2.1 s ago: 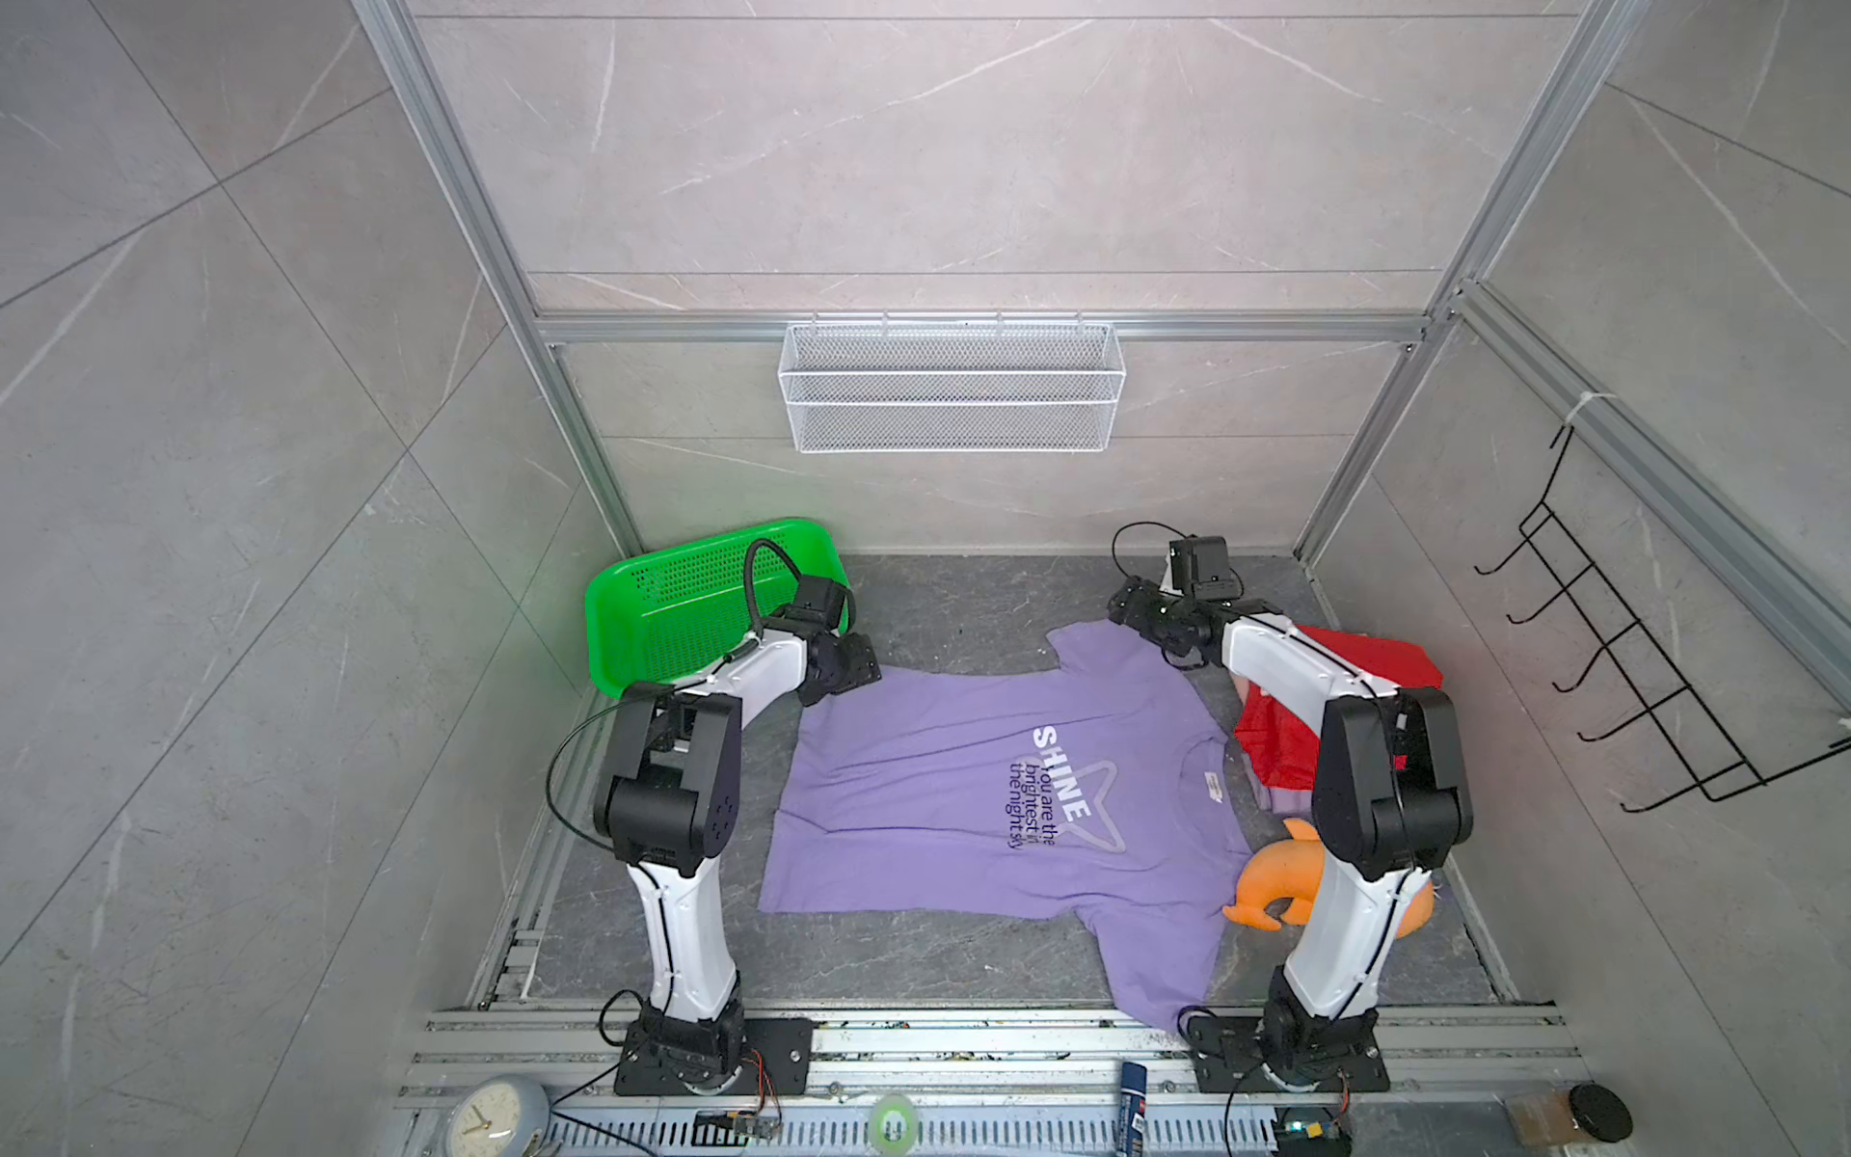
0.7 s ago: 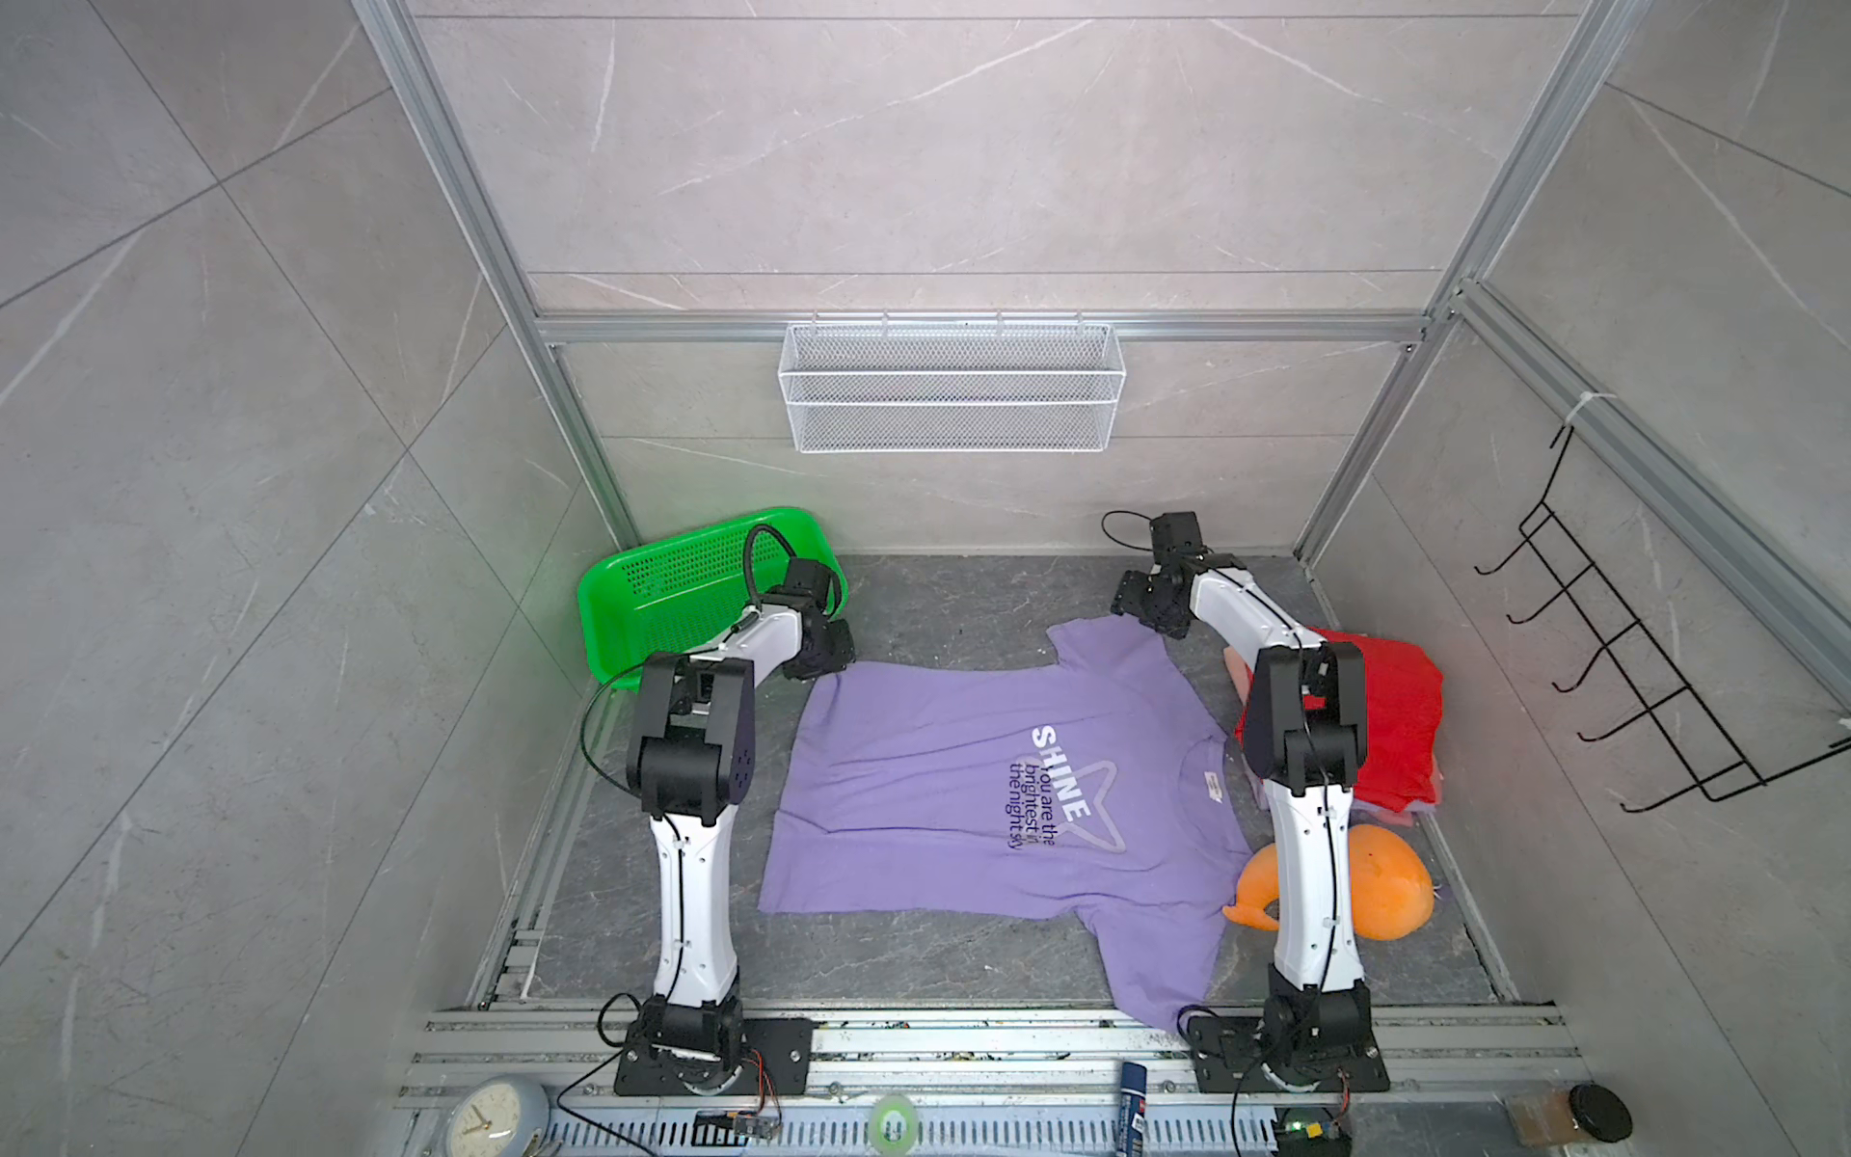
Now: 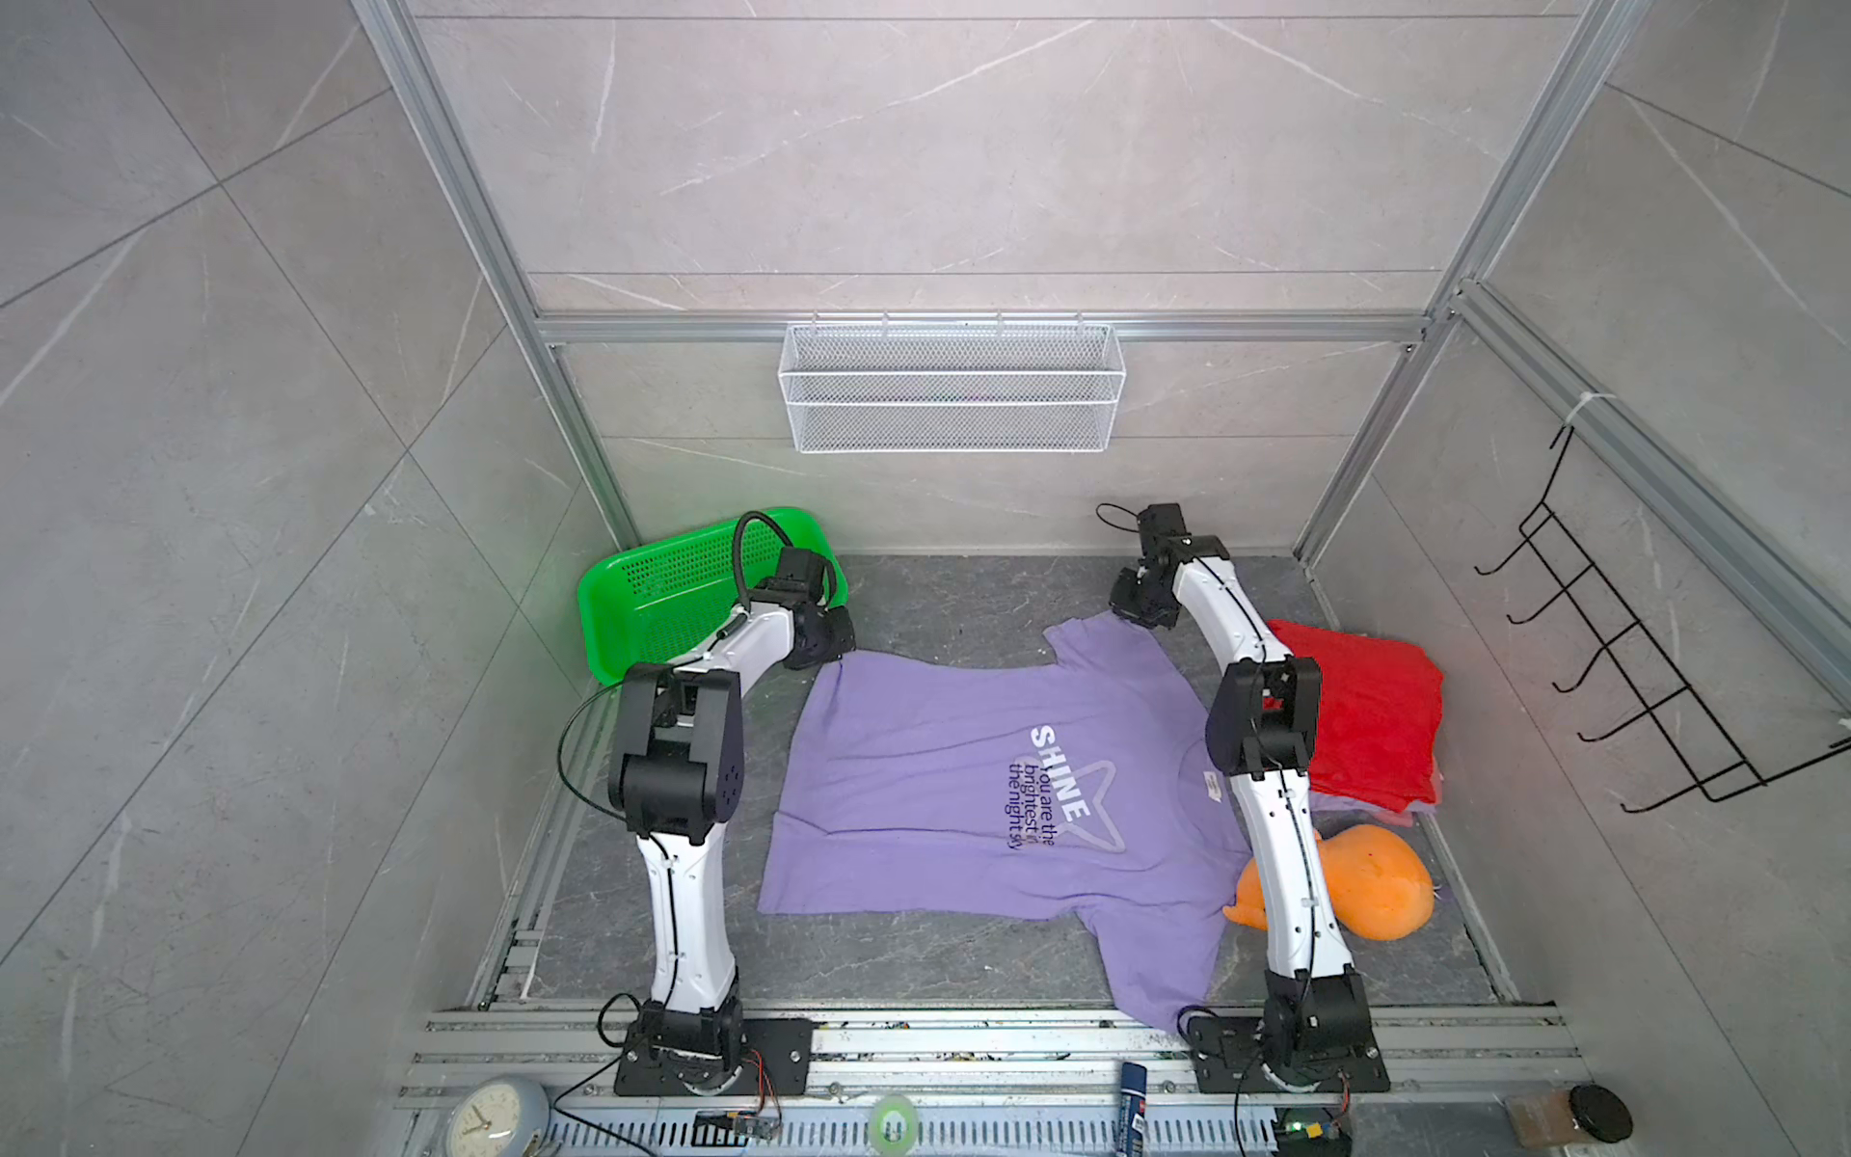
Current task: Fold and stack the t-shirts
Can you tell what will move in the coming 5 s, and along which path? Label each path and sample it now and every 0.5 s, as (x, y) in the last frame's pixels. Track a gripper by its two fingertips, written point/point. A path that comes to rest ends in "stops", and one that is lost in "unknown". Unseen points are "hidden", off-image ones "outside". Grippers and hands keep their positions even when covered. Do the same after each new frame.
left gripper: (844, 645)/(850, 654) (844, 639)/(850, 648) (835, 656)/(838, 667) (828, 690)/(831, 701) (821, 706)/(824, 717) (807, 714)/(810, 726) (824, 720)/(827, 738) (827, 720)/(830, 738) (823, 727)/(826, 744) stops
right gripper: (1116, 602)/(1125, 613) (1131, 584)/(1139, 596) (1167, 632)/(1168, 646) (1186, 675)/(1186, 689) (1197, 717)/(1197, 732) (1206, 712)/(1209, 729) (1099, 717)/(1105, 738) (1087, 720)/(1090, 740) (1075, 737)/(1080, 758) (1066, 773)/(1069, 794) (1069, 723)/(1072, 741)

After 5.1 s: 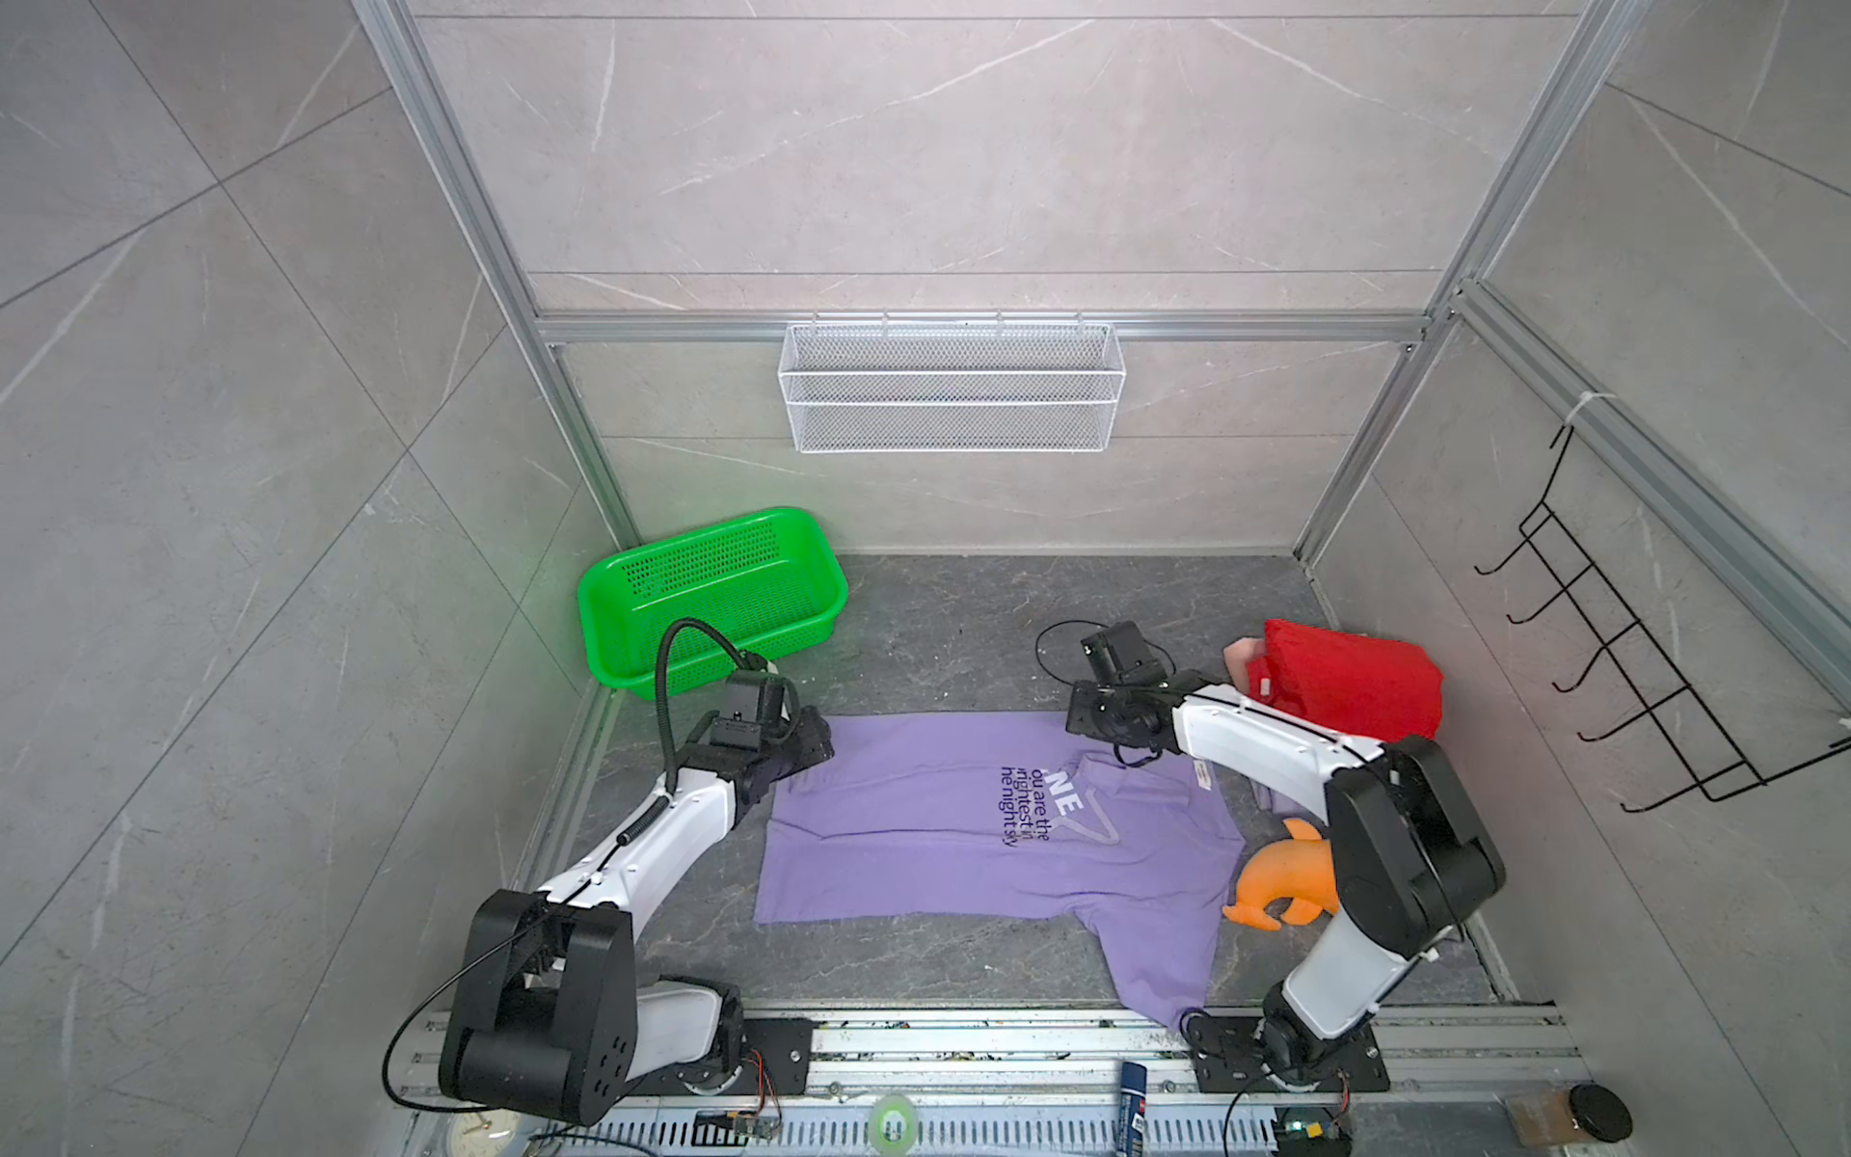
purple t-shirt: (1018, 827) (1018, 827) (1018, 827) (1018, 827) (1018, 827) (1015, 809) (1012, 777) stops
left gripper: (827, 740)/(830, 758) (827, 740)/(833, 758) (837, 742)/(842, 760) (859, 742)/(862, 760) (865, 746)/(868, 764) (870, 726)/(873, 744) (875, 693)/(878, 710) (850, 757)/(846, 775) (823, 844)/(811, 864) stops
right gripper: (1070, 714)/(1073, 732) (1073, 778)/(1076, 798) (1072, 781)/(1075, 801) (1108, 769)/(1111, 790) (1106, 790)/(1109, 810) (1091, 736)/(1094, 756) (1089, 695)/(1092, 713) (1131, 758)/(1137, 778) (1181, 850)/(1191, 873) (1188, 884)/(1200, 907) (1170, 878)/(1184, 901)

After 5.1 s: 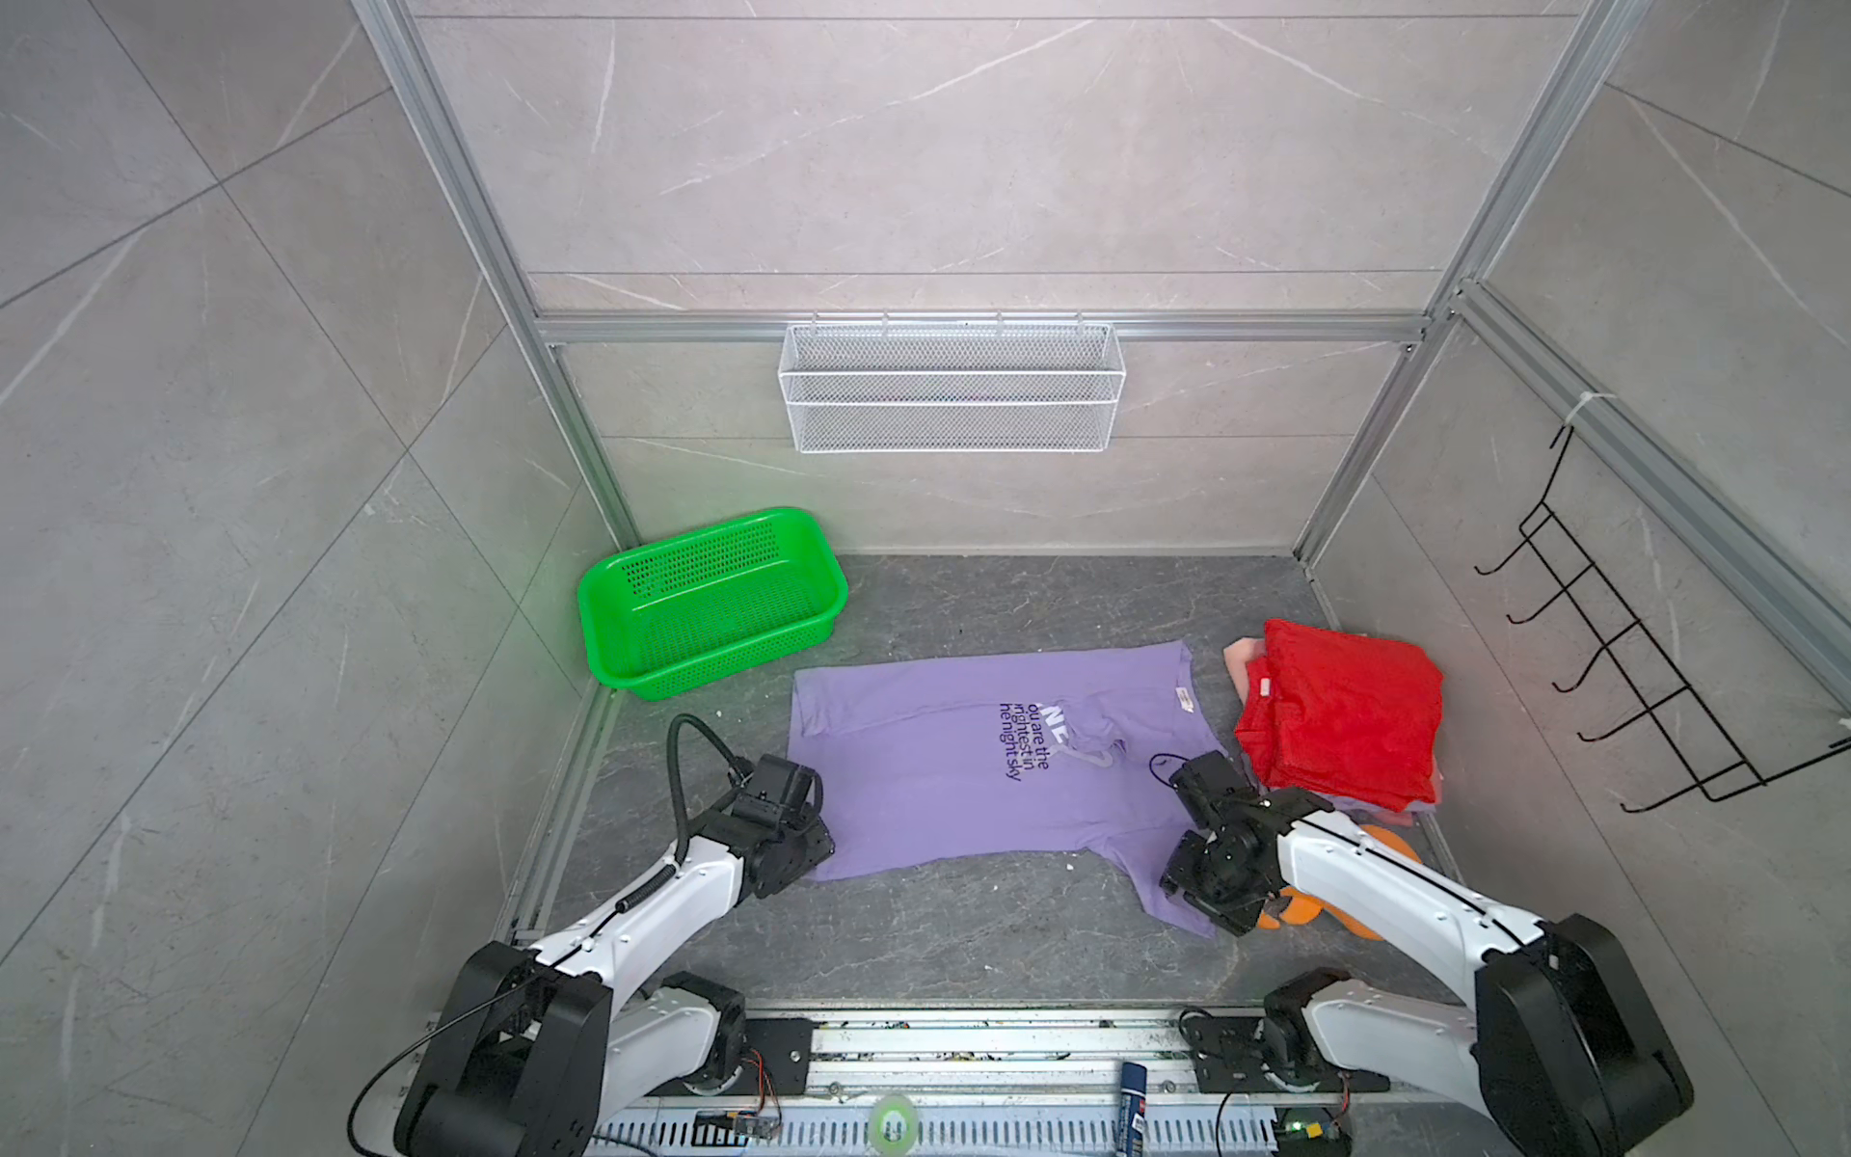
purple t-shirt: (1012, 767) (1012, 765) (1004, 750) (1004, 727) (1009, 711) stops
left gripper: (830, 848)/(816, 871) (832, 844)/(821, 864) (831, 805)/(824, 821) (825, 753)/(820, 768) (815, 724)/(809, 739) (813, 725)/(806, 740) (819, 732)/(810, 749) (824, 736)/(815, 753) (818, 707)/(807, 726) (834, 691)/(827, 710) (871, 700)/(871, 717)
right gripper: (1166, 876)/(1180, 900) (1157, 866)/(1168, 886) (1123, 775)/(1130, 791) (1122, 685)/(1127, 699) (1140, 641)/(1147, 656) (1140, 643)/(1150, 659) (1137, 662)/(1148, 683) (1136, 677)/(1147, 697) (1138, 685)/(1150, 704) (1127, 695)/(1138, 712) (1101, 696)/(1112, 714)

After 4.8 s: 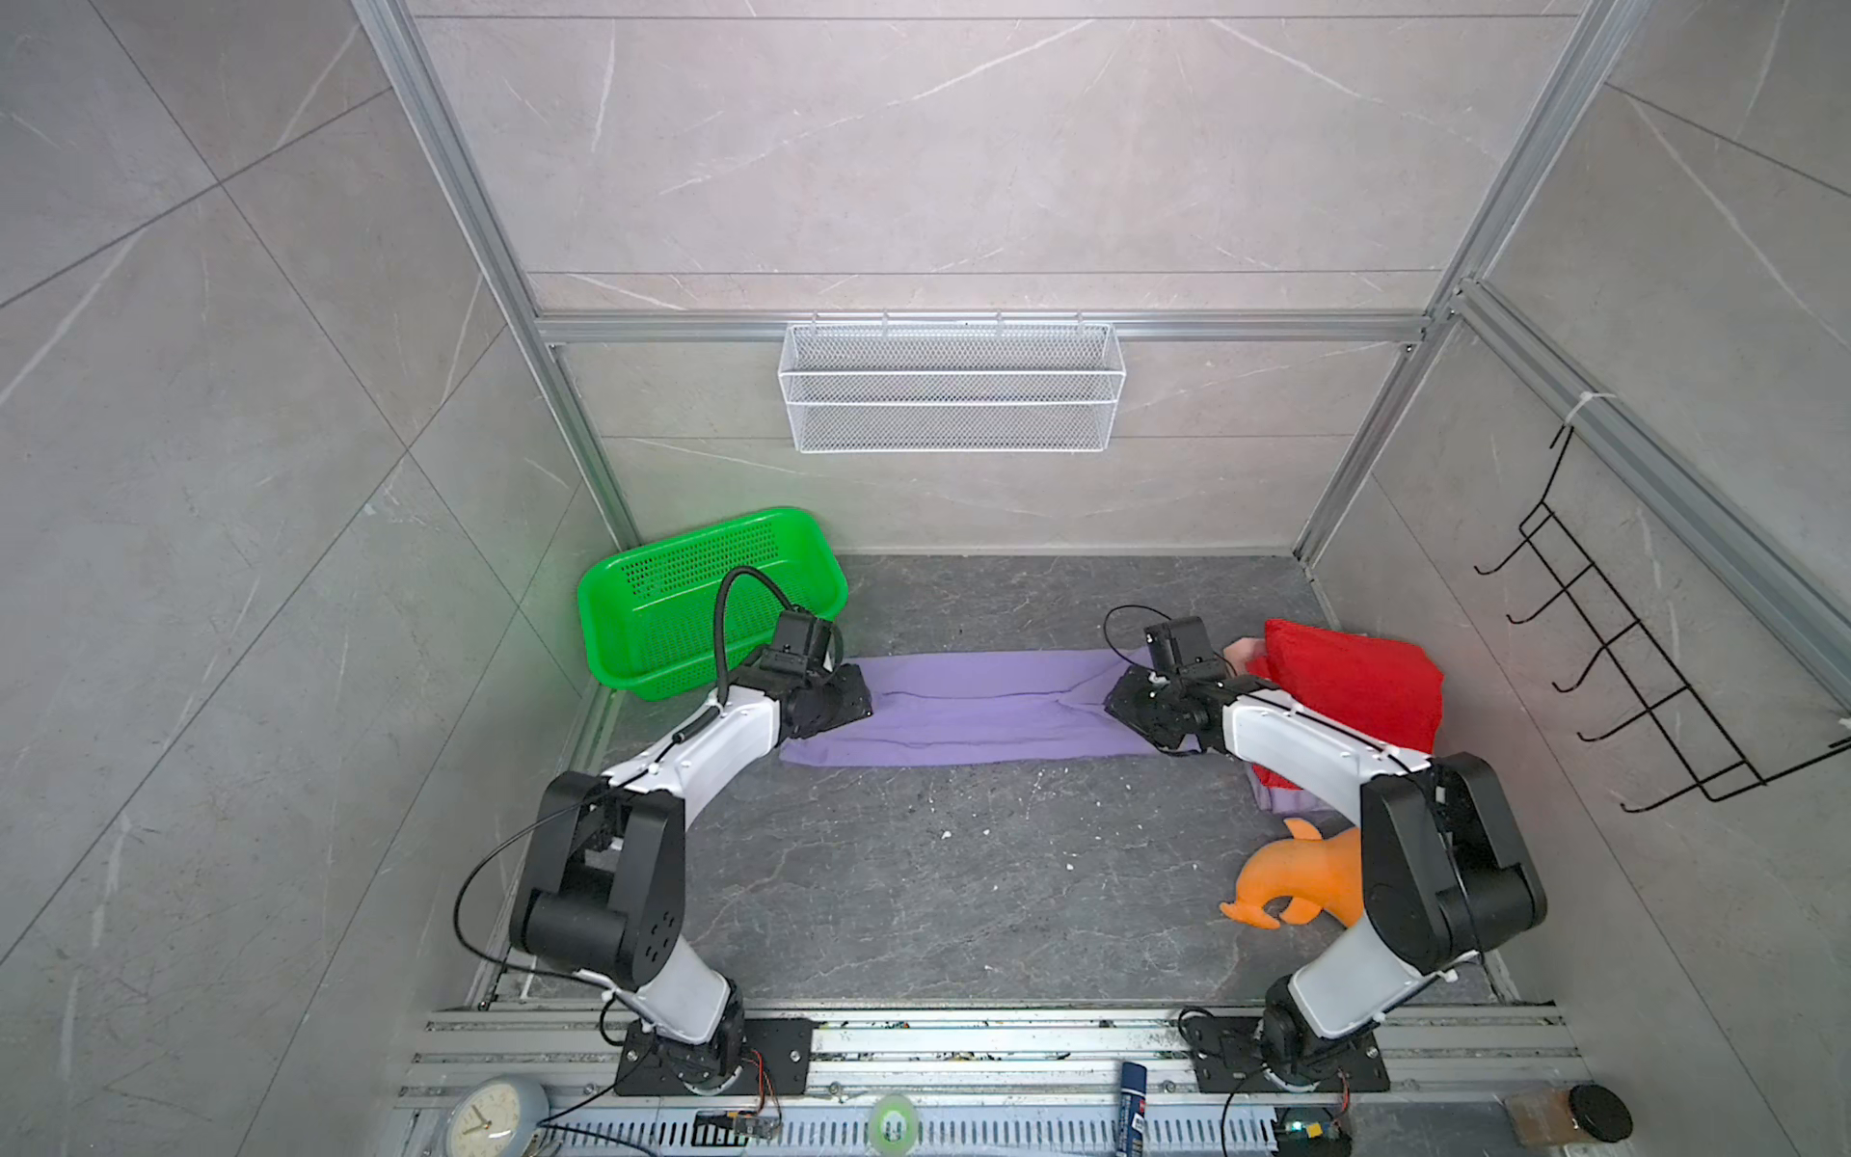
purple t-shirt: (1001, 709) (1001, 709) (1003, 715) (982, 743) (975, 748) (975, 743) stops
left gripper: (865, 700)/(865, 717) (879, 700)/(879, 717) (929, 758)/(925, 777) (990, 837)/(982, 858) (998, 858)/(990, 878) (991, 860)/(984, 880) (985, 862)/(979, 882) (958, 870)/(951, 892) (927, 881)/(918, 904) (914, 883)/(907, 903) (924, 858)/(919, 874)
right gripper: (1108, 700)/(1119, 717) (1090, 691)/(1102, 709) (1070, 658)/(1081, 676) (1027, 617)/(1038, 634) (1004, 609)/(1016, 626) (991, 611)/(1002, 628) (977, 613)/(989, 630) (997, 708)/(1007, 727) (1024, 826)/(1034, 848) (1022, 877)/(1028, 897) (1016, 867)/(1020, 883)

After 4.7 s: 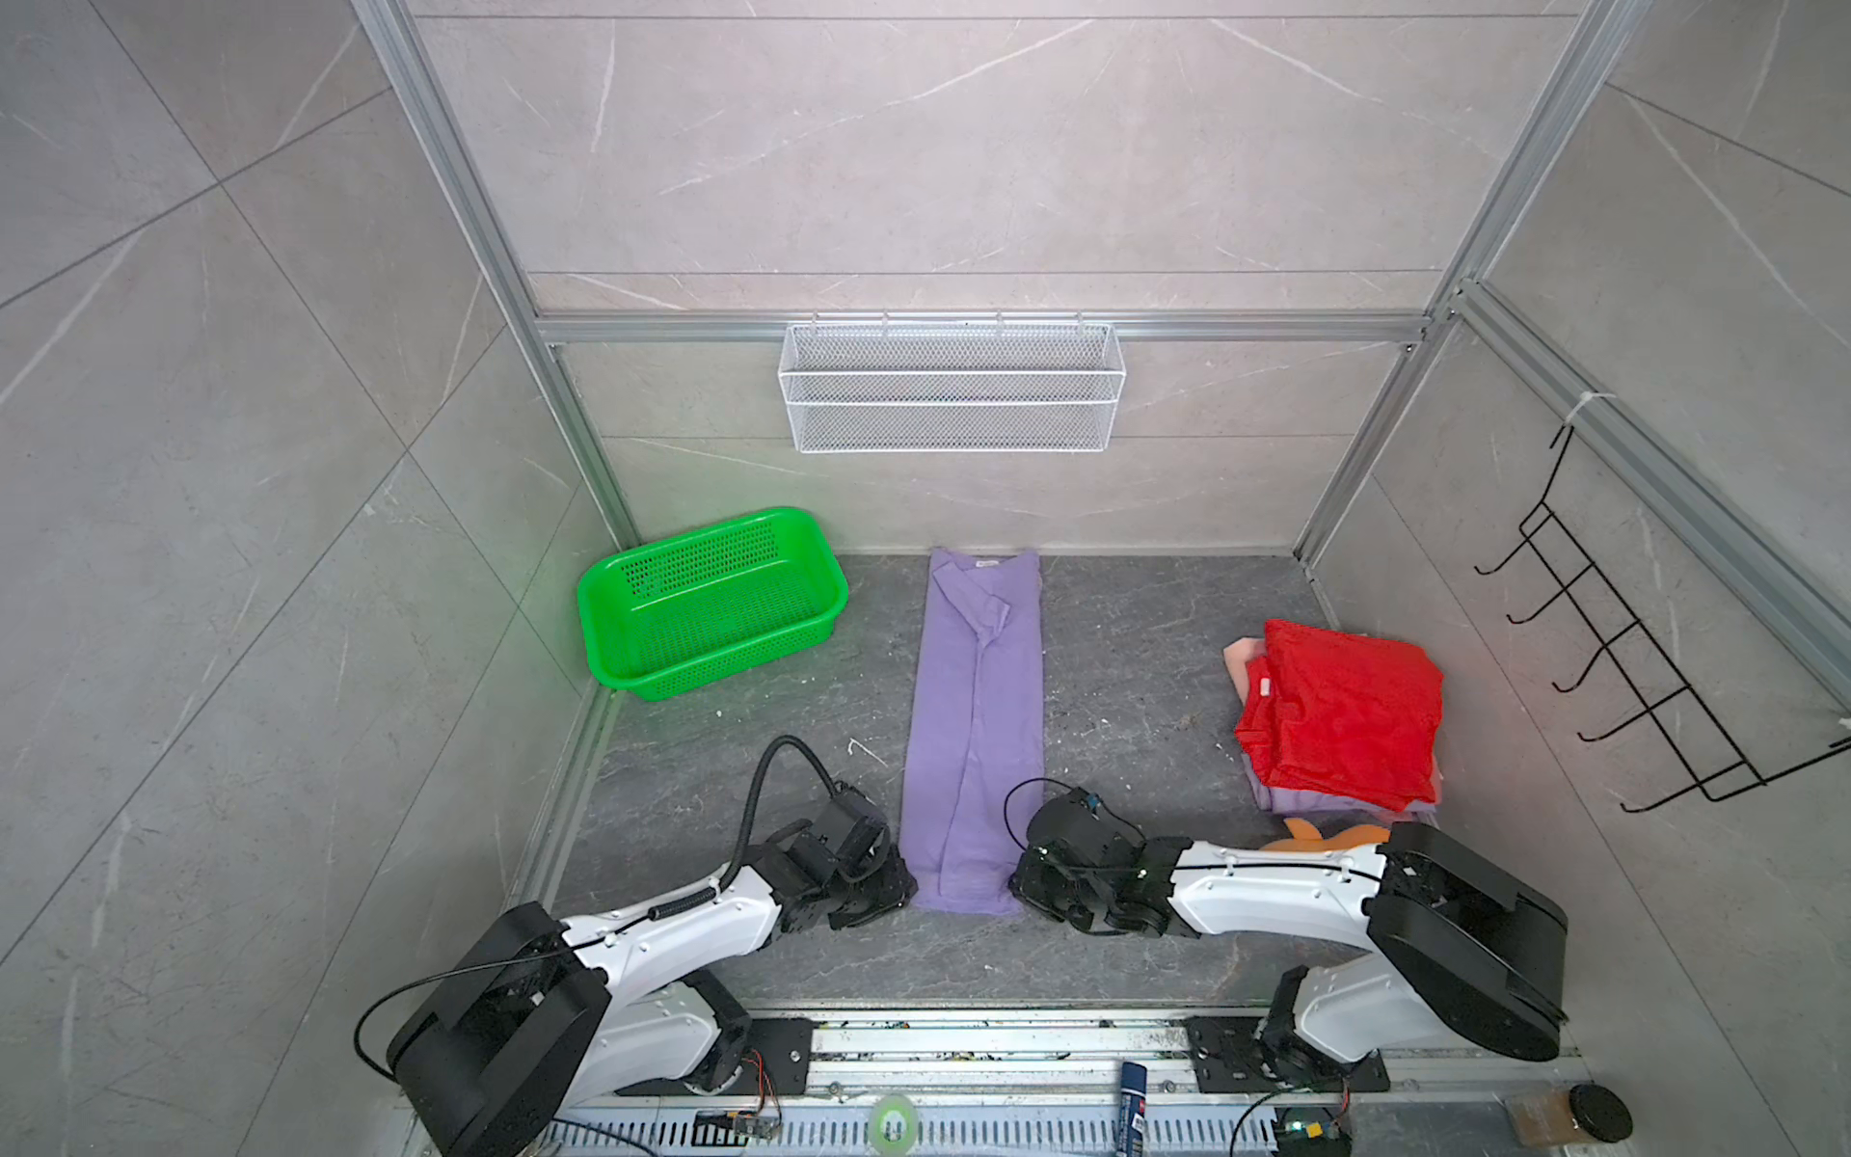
purple t-shirt: (975, 738) (983, 732) (983, 694) (983, 686) (983, 680) (983, 680) (982, 687) (975, 723) (967, 759) (960, 738) (956, 721)
left gripper: (914, 882)/(908, 900) (931, 842)/(925, 856) (946, 729)/(940, 740) (931, 674)/(922, 692) (917, 645)/(905, 668) (912, 717)/(898, 738) (926, 778)/(918, 793) (930, 807)/(923, 821) (933, 836)/(927, 850) (926, 770)/(921, 785) (919, 697)/(913, 711)
right gripper: (1012, 879)/(1018, 897) (1018, 859)/(1021, 874) (1018, 746)/(1021, 761) (1020, 688)/(1024, 706) (1026, 661)/(1032, 681) (1040, 742)/(1047, 764) (1021, 777)/(1027, 794) (1024, 813)/(1028, 829) (1026, 849)/(1029, 864) (1011, 775)/(1014, 790) (998, 698)/(1003, 713)

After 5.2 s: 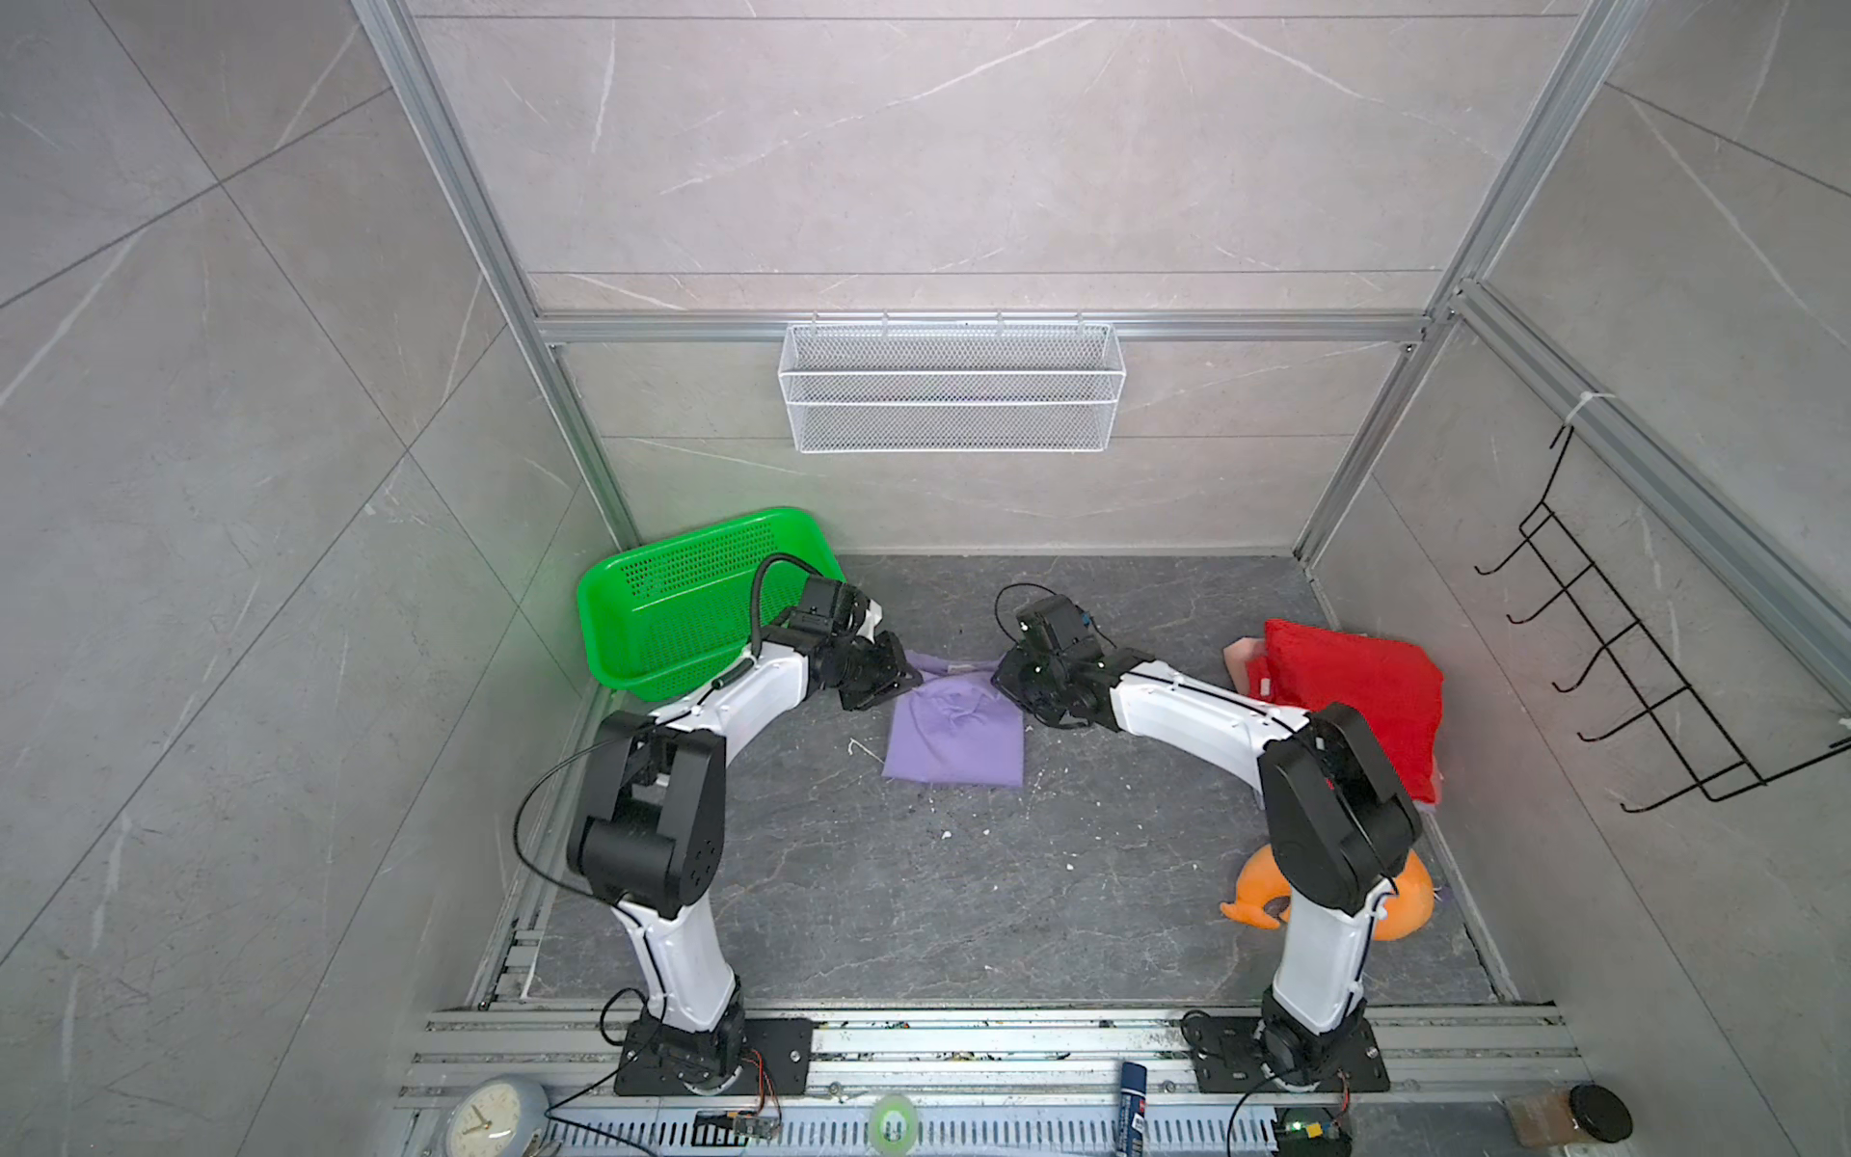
purple t-shirt: (954, 720) (957, 714) (957, 714) (957, 714) (957, 716) (960, 717) (963, 717) (965, 717) (973, 714) (1007, 724) (1035, 742)
left gripper: (917, 671)/(911, 686) (899, 636)/(882, 657) (911, 642)/(892, 667) (923, 648)/(902, 677) (946, 662)/(919, 689) (957, 691)/(928, 718) (939, 719)/(916, 745) (920, 730)/(904, 749) (930, 749)/(912, 765) (978, 760)/(959, 776) (1007, 777)/(987, 794)
right gripper: (995, 674)/(1001, 688) (995, 631)/(1009, 654) (991, 645)/(1004, 667) (986, 659)/(998, 680) (984, 677)/(1003, 701) (984, 706)/(1006, 732) (994, 716)/(1012, 742) (1011, 717)/(1027, 742) (1017, 758)/(1034, 780) (1022, 749)/(1036, 778) (1042, 758)/(1054, 793)

